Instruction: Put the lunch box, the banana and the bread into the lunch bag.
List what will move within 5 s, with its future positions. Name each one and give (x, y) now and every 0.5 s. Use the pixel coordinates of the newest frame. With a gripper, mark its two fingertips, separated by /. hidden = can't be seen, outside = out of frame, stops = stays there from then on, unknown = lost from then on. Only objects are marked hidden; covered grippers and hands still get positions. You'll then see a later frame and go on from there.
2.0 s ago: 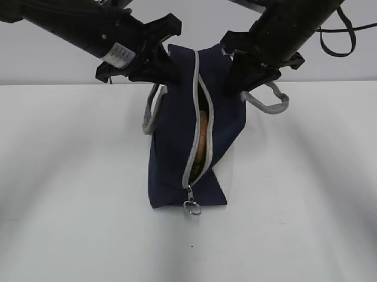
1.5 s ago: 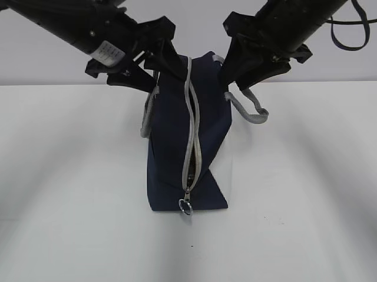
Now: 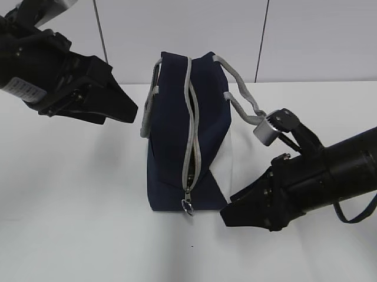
navy and white lunch bag: (188, 130) (188, 130) (188, 130) (187, 129) (187, 130) (187, 130) (188, 129) (190, 124) (189, 119) (189, 114) (189, 111)
robot's right gripper: (224, 223)/(232, 209) (195, 248)/(202, 221) (188, 235)/(195, 215) (186, 222)/(190, 212) (188, 218)/(188, 218) (195, 226)/(195, 226) (202, 209)/(202, 209) (198, 151)/(198, 151) (193, 107)/(193, 107) (191, 86)/(191, 86) (186, 68)/(186, 68)

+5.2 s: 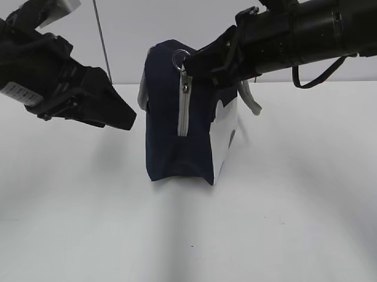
navy and white lunch bag: (188, 109) (188, 112) (188, 115) (187, 118) (187, 118) (185, 118) (186, 119) (186, 120) (187, 123) (186, 128) (186, 133)
robot's left gripper: (111, 120)/(132, 121) (137, 126)/(153, 135) (138, 139)/(155, 155) (142, 137)/(160, 150) (148, 132)/(165, 143) (157, 140)/(159, 141) (164, 146)/(164, 147) (169, 152)/(169, 152) (169, 157)/(169, 157) (167, 165)/(167, 165) (158, 154)/(171, 154)
robot's right gripper: (186, 68)/(186, 68) (188, 75)/(188, 75) (183, 90)/(183, 90) (182, 93)/(182, 93) (181, 94)/(181, 94) (181, 94)/(181, 94) (179, 69)/(179, 69) (197, 45)/(197, 45) (200, 40)/(200, 40) (198, 36)/(198, 36) (194, 52)/(194, 52)

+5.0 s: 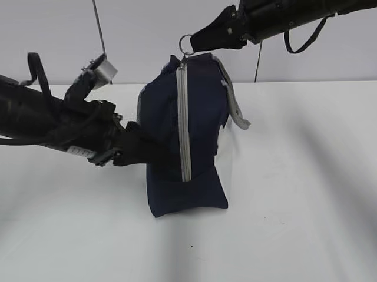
robot's left gripper: (160, 156)/(172, 158) (136, 117)/(152, 99) (142, 103)/(156, 83) (161, 114)/(170, 104) (165, 109)/(166, 108) (166, 114)/(167, 113) (167, 127)/(168, 126) (148, 125)/(165, 107) (127, 69)/(144, 45) (156, 75)/(171, 56) (174, 73)/(175, 72)
robot's right gripper: (194, 48)/(194, 48) (196, 65)/(196, 65) (196, 65)/(196, 65) (196, 65)/(196, 65) (195, 60)/(195, 60) (200, 45)/(200, 45) (192, 47)/(192, 47) (197, 53)/(197, 53) (195, 53)/(195, 53) (196, 57)/(196, 57) (196, 58)/(196, 58)

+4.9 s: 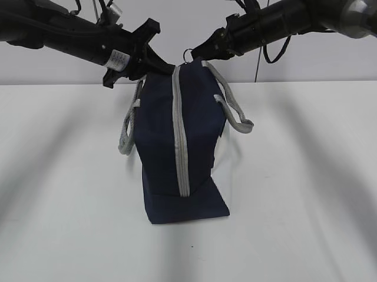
navy and white lunch bag: (182, 139) (186, 134) (184, 131) (179, 132) (172, 133) stops
robot's left gripper: (172, 74)/(173, 72) (184, 62)/(185, 62) (182, 52)/(183, 51) (165, 61)/(183, 49) (121, 63)/(146, 55) (68, 63)/(92, 61) (23, 91)/(51, 91) outside outside outside outside
robot's right gripper: (196, 58)/(196, 58) (205, 62)/(205, 62) (214, 83)/(214, 83) (203, 69)/(215, 65) (219, 47)/(237, 51) (236, 62)/(258, 69) (288, 98)/(317, 102) outside outside outside outside

